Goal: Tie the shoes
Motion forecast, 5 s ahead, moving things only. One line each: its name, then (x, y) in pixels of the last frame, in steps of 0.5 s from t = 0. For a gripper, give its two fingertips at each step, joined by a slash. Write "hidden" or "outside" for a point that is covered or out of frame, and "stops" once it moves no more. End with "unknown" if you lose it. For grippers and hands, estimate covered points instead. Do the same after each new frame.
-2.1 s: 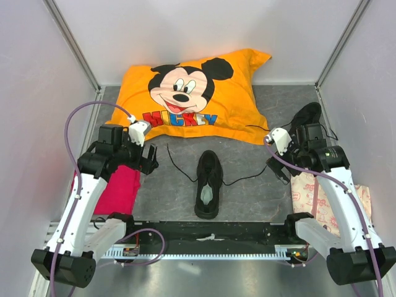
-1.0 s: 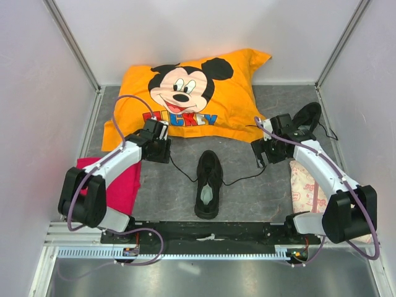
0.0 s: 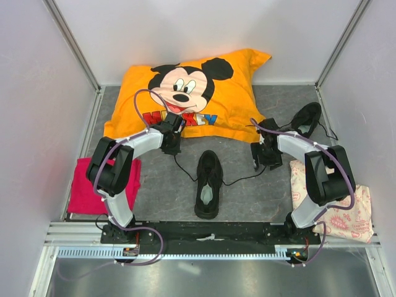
black shoelace: (214, 173) (214, 173) (209, 172) (203, 169) (190, 173) (183, 183) (185, 177) (190, 170) (193, 171) stops
robot's left gripper: (175, 154)/(175, 154) (177, 155)/(177, 155) (180, 144)/(180, 144) (172, 180)/(172, 180) (168, 193)/(168, 193) (168, 199)/(168, 199) (179, 173)/(179, 173) (199, 134)/(199, 134) (204, 135)/(204, 135) (202, 141)/(202, 141) (202, 142)/(202, 142)
robot's right gripper: (256, 170)/(270, 169) (260, 169)/(260, 169) (249, 135)/(249, 135) (211, 130)/(211, 130) (157, 161)/(157, 161) (145, 177)/(153, 168) (183, 125)/(191, 116) (214, 148)/(222, 133) (201, 180)/(203, 163) (187, 192)/(185, 178) (185, 191)/(182, 178)

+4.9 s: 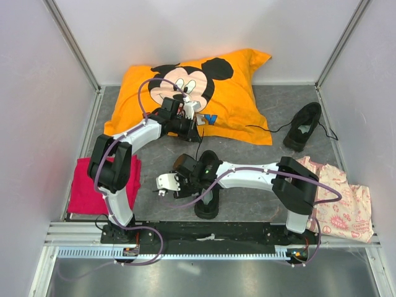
black shoelace: (194, 171) (194, 171) (193, 173) (192, 177) (191, 181) (192, 183) (196, 183) stops
robot's left gripper: (202, 141)/(202, 141) (201, 142)/(201, 142) (201, 143)/(201, 143) (196, 149)/(196, 149) (177, 176)/(177, 176) (170, 186)/(170, 186) (169, 172)/(171, 183) (197, 173)/(197, 184) (210, 181)/(210, 183) (208, 180)/(208, 180) (203, 178)/(203, 178)
robot's right gripper: (186, 191)/(183, 179) (185, 192)/(182, 181) (184, 187)/(184, 187) (186, 177)/(186, 177) (201, 178)/(201, 178) (214, 181)/(214, 181) (213, 181)/(213, 181) (211, 180)/(211, 180) (209, 179)/(209, 179) (210, 171)/(214, 164) (208, 173)/(212, 169)

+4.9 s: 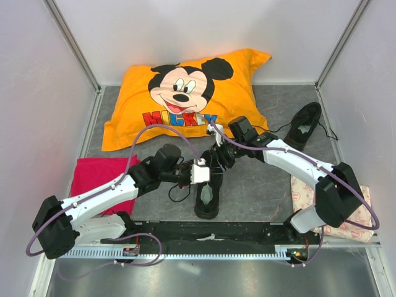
robot's left gripper: (204, 178)/(204, 178) (203, 177)/(203, 177) (203, 179)/(203, 179) (204, 178)/(204, 178) (209, 177)/(209, 177) (211, 173)/(211, 173) (214, 176)/(214, 176) stops
robot's right gripper: (209, 173)/(212, 168) (208, 172)/(208, 172) (210, 170)/(210, 170) (210, 171)/(210, 171) (210, 171)/(210, 171) (210, 172)/(210, 172) (210, 172)/(210, 172) (216, 167)/(218, 165) (219, 167)/(220, 166) (216, 170)/(217, 169) (213, 169)/(214, 169)

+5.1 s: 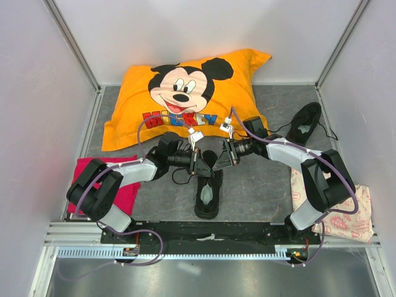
black shoelace: (198, 174) (198, 174) (198, 174) (198, 172) (201, 170) (201, 170) (201, 169) (201, 169) (202, 169) (207, 171) (209, 170)
robot's left gripper: (214, 175)/(214, 175) (214, 175)/(214, 175) (215, 176)/(215, 176) (207, 175)/(209, 177) (191, 169)/(193, 175) (188, 173)/(188, 181) (189, 169)/(189, 175) (190, 165)/(188, 175) (188, 172)/(188, 172) (173, 192)/(173, 192) (170, 199)/(170, 199)
robot's right gripper: (213, 169)/(214, 169) (213, 171)/(214, 170) (213, 171)/(213, 171) (215, 170)/(215, 170) (219, 166)/(219, 166) (223, 163)/(223, 163) (224, 164)/(224, 164) (223, 163)/(223, 163) (225, 162)/(225, 162) (230, 157)/(230, 157) (235, 145)/(235, 145)

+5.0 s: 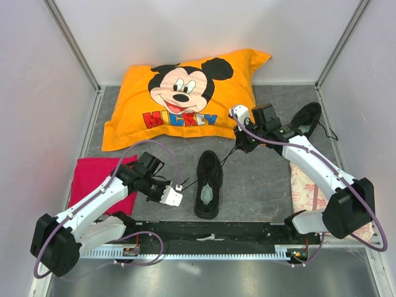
black shoelace: (209, 170) (210, 170) (217, 171) (220, 175) (213, 182) (212, 185) (212, 185) (212, 185) (216, 184) (218, 183) (219, 182)
robot's left gripper: (170, 199)/(170, 199) (182, 203)/(182, 203) (225, 201)/(225, 201) (233, 181)/(234, 189) (175, 156)/(185, 172) (159, 156)/(173, 171) (177, 173)/(177, 190) (182, 169)/(180, 185) (175, 159)/(176, 174) (185, 169)/(181, 184) (197, 175)/(192, 188)
robot's right gripper: (235, 146)/(235, 146) (231, 141)/(231, 141) (216, 140)/(216, 140) (210, 141)/(210, 141) (187, 158)/(187, 158) (191, 165)/(196, 147) (229, 189)/(234, 174) (232, 190)/(235, 180) (228, 186)/(228, 186) (238, 177)/(238, 177) (236, 176)/(236, 176)

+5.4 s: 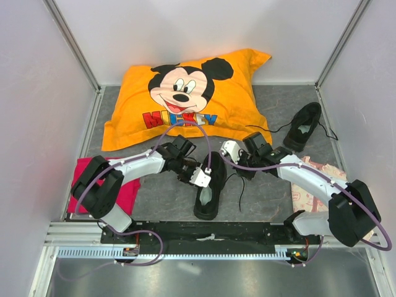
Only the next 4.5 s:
robot's left gripper: (201, 175)/(197, 183) (186, 182)/(186, 182) (177, 181)/(175, 186) (188, 178)/(184, 188) (194, 179)/(191, 189) (194, 180)/(191, 190) (195, 183)/(192, 194) (189, 185)/(189, 185) (169, 185)/(169, 185) (162, 182)/(162, 182)
robot's right gripper: (237, 175)/(237, 175) (239, 174)/(239, 174) (237, 183)/(240, 175) (232, 187)/(235, 174) (226, 190)/(227, 177) (225, 183)/(225, 183) (229, 179)/(229, 179) (234, 177)/(234, 177) (241, 173)/(241, 173) (246, 172)/(246, 172)

